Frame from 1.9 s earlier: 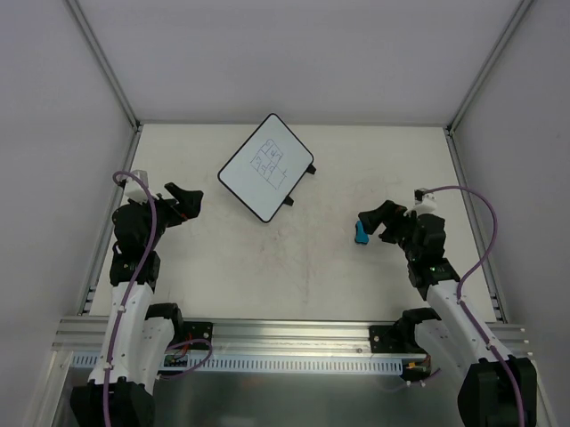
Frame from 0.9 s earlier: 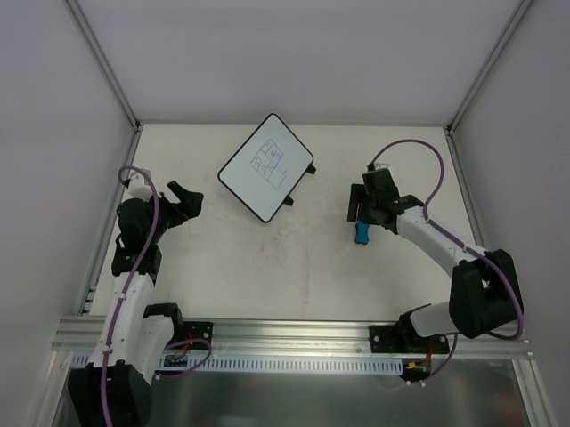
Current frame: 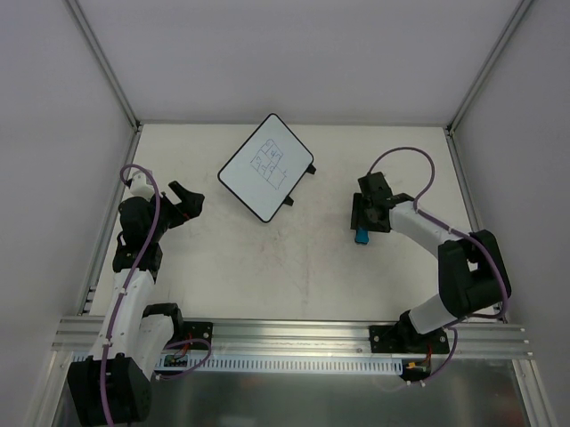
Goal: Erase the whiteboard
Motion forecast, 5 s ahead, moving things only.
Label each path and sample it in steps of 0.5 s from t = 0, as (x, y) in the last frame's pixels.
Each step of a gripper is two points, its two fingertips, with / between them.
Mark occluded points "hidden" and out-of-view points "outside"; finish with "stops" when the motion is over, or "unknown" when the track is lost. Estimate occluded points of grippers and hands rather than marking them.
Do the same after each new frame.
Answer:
blue bone-shaped eraser: (362, 232) (363, 232) (363, 232) (361, 231) (357, 222) (347, 177) (323, 137) (308, 143) (296, 140) (285, 142) (274, 141)
robot's left gripper: (177, 204)/(202, 194) (177, 204)/(202, 194) (177, 204)/(202, 195) (177, 204)/(202, 195) (189, 202)/(211, 193) (197, 180)/(214, 170) (207, 179)/(222, 171) (214, 174)/(224, 171) (219, 175)/(226, 173) (226, 172)/(229, 172) (228, 173)/(229, 172)
robot's right gripper: (357, 226)/(375, 228) (359, 231)/(372, 232) (359, 231)/(369, 232) (359, 230)/(367, 230) (353, 221)/(361, 222) (346, 187)/(354, 188) (318, 137)/(326, 138) (304, 144)/(312, 144) (293, 142)/(301, 142) (283, 141)/(290, 141) (271, 140)/(278, 140)

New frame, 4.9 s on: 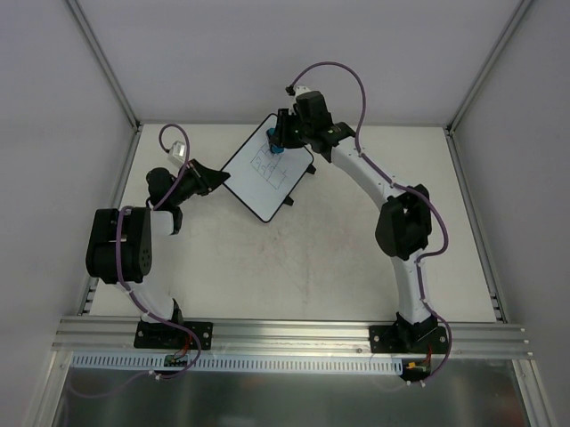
blue bone-shaped eraser: (275, 141) (268, 143) (258, 147) (260, 147) (267, 144) (288, 142) (290, 141) (256, 151) (243, 157) (261, 155) (285, 152)
robot's right gripper: (273, 141)/(280, 140) (266, 142)/(273, 142) (256, 147)/(263, 147) (257, 149)/(264, 148) (266, 144)/(272, 144) (295, 140)/(302, 142) (289, 142)/(295, 143) (253, 152)/(259, 150) (239, 161)/(245, 158) (251, 157)/(258, 155) (288, 153)/(294, 155)

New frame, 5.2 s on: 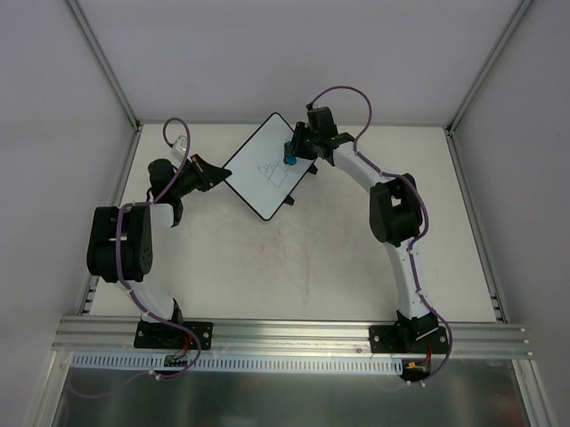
blue bone-shaped eraser: (290, 153) (274, 159) (256, 166) (255, 167) (274, 168) (289, 169) (287, 172) (279, 176) (264, 186) (252, 214) (264, 243)
robot's right gripper: (288, 154)/(294, 155) (284, 156)/(290, 157) (253, 168)/(260, 166) (253, 169)/(259, 167) (272, 169)/(279, 169) (290, 169)/(296, 171) (288, 170)/(294, 172) (274, 179)/(280, 179) (261, 189)/(267, 188) (250, 217)/(257, 215) (265, 242)/(271, 238)

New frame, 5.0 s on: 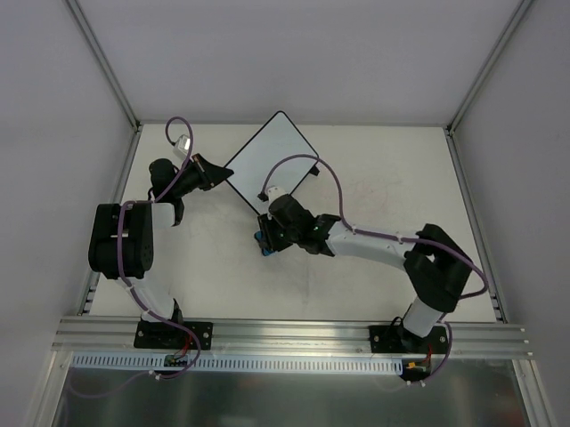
blue bone-shaped eraser: (264, 243) (330, 227) (343, 234) stops
robot's left gripper: (233, 171)/(233, 171) (233, 171)/(233, 170) (233, 171)/(233, 171) (233, 173)/(235, 172) (230, 178)/(240, 174) (225, 183)/(236, 178) (214, 187)/(224, 180) (199, 187)/(213, 180) (181, 195)/(200, 186) (179, 218)/(200, 208) (178, 225)/(201, 217)
robot's right gripper: (262, 243)/(269, 240) (329, 225)/(337, 224) (340, 235)/(348, 235) (335, 235)/(353, 235) (332, 229)/(360, 229) (335, 223)/(365, 223) (359, 207)/(388, 213) (387, 203)/(414, 217) (392, 203)/(419, 214) (391, 208)/(419, 216) (386, 219)/(413, 225)

